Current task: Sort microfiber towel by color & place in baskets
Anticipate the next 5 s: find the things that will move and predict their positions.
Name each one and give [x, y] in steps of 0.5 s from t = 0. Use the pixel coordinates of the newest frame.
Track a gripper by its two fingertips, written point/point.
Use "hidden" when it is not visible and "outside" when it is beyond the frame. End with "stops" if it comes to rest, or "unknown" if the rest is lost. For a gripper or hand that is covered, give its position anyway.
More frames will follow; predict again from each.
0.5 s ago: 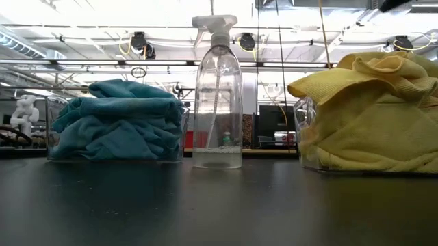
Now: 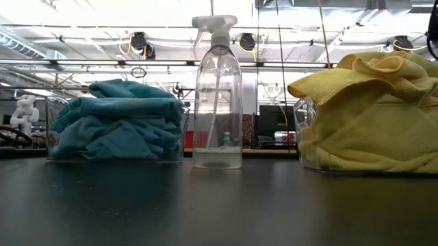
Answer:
robot's left gripper: outside outside outside [137, 22]/[130, 13] [126, 51]/[120, 42] [126, 56]/[122, 47] stops
robot's right gripper: outside outside outside [387, 2]/[378, 7] [372, 45]/[365, 48] [375, 46]/[367, 49] stops

